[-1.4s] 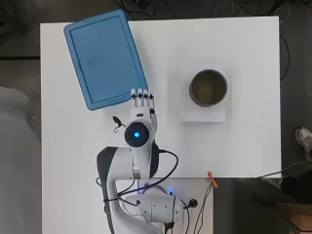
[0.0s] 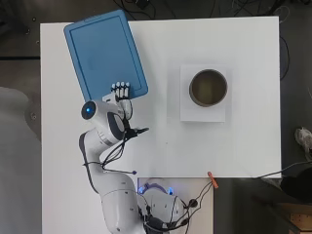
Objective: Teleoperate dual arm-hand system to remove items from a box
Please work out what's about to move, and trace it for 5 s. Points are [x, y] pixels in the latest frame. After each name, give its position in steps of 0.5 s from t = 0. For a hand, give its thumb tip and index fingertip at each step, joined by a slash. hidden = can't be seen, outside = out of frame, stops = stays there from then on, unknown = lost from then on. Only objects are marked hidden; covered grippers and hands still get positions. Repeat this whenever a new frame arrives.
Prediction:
blue plastic lid: [106, 59] [107, 59] [97, 44] [97, 44] [103, 36] [110, 28] [115, 22] [114, 23] stops
red snack packet: hidden hidden hidden hidden hidden hidden [111, 72] hidden hidden hidden [129, 73]
white five-fingered robot hand: [98, 104]/[114, 86] [101, 97]/[116, 83] [87, 99]/[97, 90] [93, 99]/[103, 92] [91, 81]/[103, 70] [89, 62]/[103, 48] [89, 50]/[104, 34] [95, 63]/[110, 47] [101, 72]/[114, 59] [109, 78]/[114, 65] [126, 82]/[124, 66]

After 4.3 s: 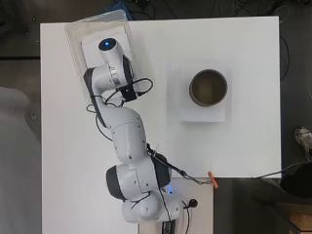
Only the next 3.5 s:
red snack packet: hidden [118, 75] [161, 67] [214, 58] [219, 84] [197, 87] hidden [203, 89]
white five-fingered robot hand: [105, 74]/[115, 63] [114, 83]/[113, 68] [157, 75]/[157, 59] [209, 63]/[213, 48] [215, 90]/[219, 75] [194, 93]/[194, 78] [183, 88]/[192, 70] [143, 69]/[162, 38]

